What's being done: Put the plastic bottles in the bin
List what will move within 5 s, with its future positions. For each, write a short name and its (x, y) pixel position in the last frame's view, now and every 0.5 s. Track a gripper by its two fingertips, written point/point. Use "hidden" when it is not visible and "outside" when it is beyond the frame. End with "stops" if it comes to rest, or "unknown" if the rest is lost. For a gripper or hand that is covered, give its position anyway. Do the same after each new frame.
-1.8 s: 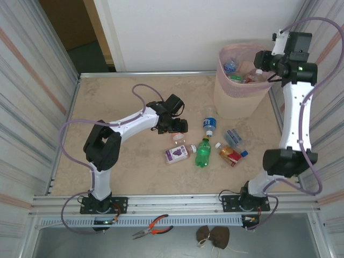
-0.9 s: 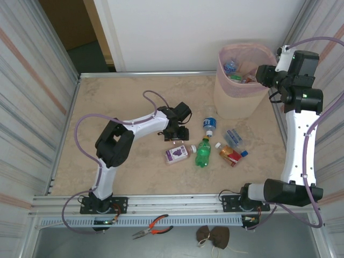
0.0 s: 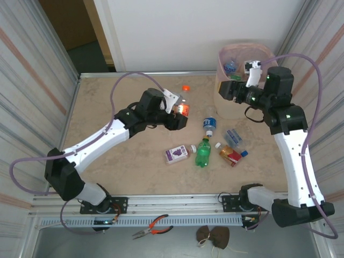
clear bottle with orange label and cap: (183, 105) (196, 112) (197, 112) (220, 86) (241, 62) (245, 63) (245, 67) hidden (248, 65) (248, 65) (246, 70)
robot's left gripper: (179, 115)/(187, 121) (193, 119)/(197, 128) (194, 118)/(198, 127) (187, 115)/(194, 128) (179, 116)/(187, 130) (175, 118)/(184, 131) (173, 118)/(182, 131) (172, 119)/(181, 132) (171, 125)/(180, 137) (172, 128)/(181, 139) (173, 130)/(182, 139)
robot's right gripper: (219, 84)/(229, 84) (199, 87)/(207, 87) (200, 87)/(204, 87) (215, 73)/(219, 74) (252, 36)/(258, 36) (241, 40)/(246, 36) (239, 50)/(244, 45) (234, 57)/(245, 47) (242, 50)/(258, 44) (255, 42)/(260, 43) (242, 53)/(245, 55)

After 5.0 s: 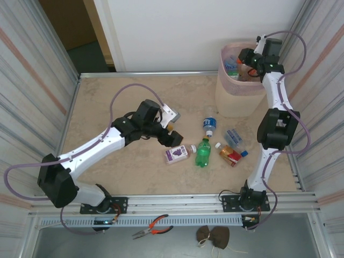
bottle with purple grape label: (180, 154) (180, 154) (180, 154) (180, 154) (180, 154) (180, 152) (185, 141) (193, 127) (195, 122) (196, 119) (222, 87)
robot's left gripper: (173, 130)/(182, 139) (173, 130)/(182, 139) (169, 138)/(179, 148) (168, 144)/(180, 158) (170, 149)/(178, 164) (171, 151)/(177, 161) (174, 142)/(181, 153) (185, 125)/(193, 135) (189, 121)/(197, 132) (186, 116)/(198, 131) (177, 118)/(190, 133)
robot's right gripper: (241, 54)/(245, 55) (246, 57)/(249, 58) (248, 56)/(254, 58) (241, 76)/(248, 77) (242, 88)/(249, 90) (241, 91)/(249, 93) (222, 95)/(230, 97) (205, 104)/(213, 107) (204, 101)/(210, 103) (204, 100)/(209, 102) (232, 67)/(239, 69)

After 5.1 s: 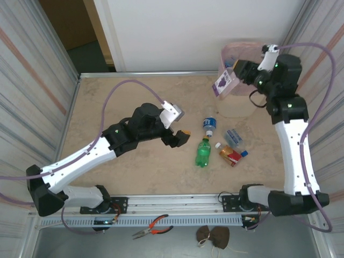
bottle with purple grape label: (226, 82) (245, 59) (243, 70) (241, 72) (236, 75) stops
robot's left gripper: (176, 118)/(189, 133) (171, 121)/(184, 136) (172, 122)/(186, 136) (174, 124)/(187, 138) (174, 125)/(187, 139) (176, 126)/(189, 139) (190, 129)/(201, 141) (195, 139)/(206, 149) (195, 144)/(207, 154) (193, 148)/(206, 157) (193, 150)/(204, 157)
robot's right gripper: (237, 62)/(244, 64) (260, 37)/(267, 38) (249, 52)/(255, 53) (240, 63)/(247, 63) (228, 67)/(236, 66) (232, 61)/(244, 62) (242, 61)/(254, 62) (243, 70)/(256, 71) (241, 73)/(255, 74) (239, 74)/(253, 74) (238, 74)/(252, 75)

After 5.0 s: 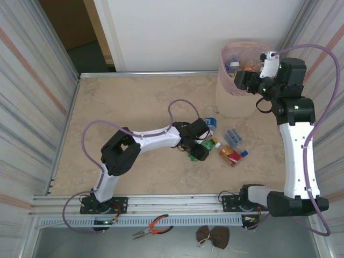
green bottle with yellow cap: (202, 150) (202, 149) (200, 148) (204, 130) (206, 114) (206, 107) (207, 105) (210, 103) (243, 71) (265, 63) (264, 72)
robot's left gripper: (193, 150)/(203, 157) (192, 152)/(202, 159) (191, 153)/(199, 159) (197, 136)/(205, 144) (201, 120)/(208, 128) (203, 116)/(209, 124) (204, 114)/(210, 122) (201, 113)/(209, 123) (190, 113)/(199, 124) (186, 116)/(195, 126) (185, 118)/(195, 127)
robot's right gripper: (238, 74)/(252, 75) (237, 74)/(251, 75) (234, 75)/(248, 75) (229, 81)/(242, 82) (226, 81)/(235, 83) (219, 81)/(224, 81) (217, 83)/(221, 83) (221, 79)/(225, 79) (258, 42)/(264, 43) (272, 38)/(278, 39) (264, 57)/(270, 57)

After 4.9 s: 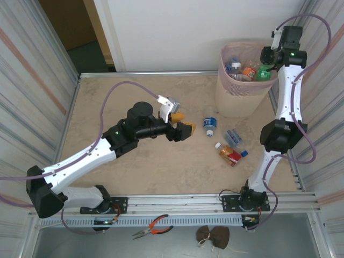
water bottle with blue label and white cap: (210, 120) (210, 120) (210, 120) (210, 120) (210, 120) (211, 118) (210, 113) (209, 104) (220, 106) (225, 106) (226, 102)
robot's left gripper: (185, 117)/(195, 127) (185, 119)/(194, 128) (187, 124)/(197, 131) (194, 125)/(207, 129) (200, 132)/(211, 133) (203, 134)/(210, 134) (201, 135)/(206, 136) (200, 125)/(205, 127) (210, 125)/(213, 128) (213, 125)/(216, 128) (211, 120)/(219, 128)
robot's right gripper: (265, 55)/(271, 56) (257, 59)/(268, 60) (253, 58)/(266, 58) (249, 78)/(262, 79) (254, 85)/(267, 86) (253, 86)/(266, 87) (250, 87)/(263, 88) (236, 88)/(249, 91) (225, 83)/(235, 88) (224, 87)/(235, 92) (226, 84)/(234, 88)

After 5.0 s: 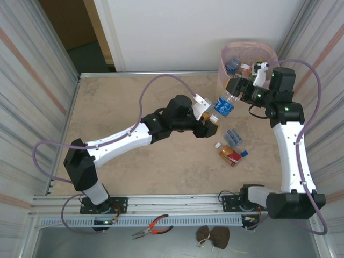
water bottle with blue label and white cap: (226, 102) (253, 70) (249, 63) (234, 62) (232, 66) (231, 67) (231, 67) (229, 70) stops
robot's left gripper: (211, 119)/(219, 127) (202, 115)/(212, 125) (199, 116)/(209, 126) (194, 118)/(204, 128) (193, 118)/(203, 128) (192, 120)/(202, 129) (192, 120)/(202, 129) (192, 120)/(202, 129) (184, 118)/(195, 126) (179, 118)/(190, 125) (177, 119)/(187, 126)
robot's right gripper: (226, 84)/(234, 88) (257, 50)/(267, 55) (252, 41)/(262, 42) (232, 46)/(242, 46) (227, 54)/(237, 54) (238, 49)/(252, 50) (236, 54)/(242, 55) (235, 61)/(241, 62) (241, 70)/(250, 71) (230, 113)/(241, 110) (219, 138)/(229, 134)

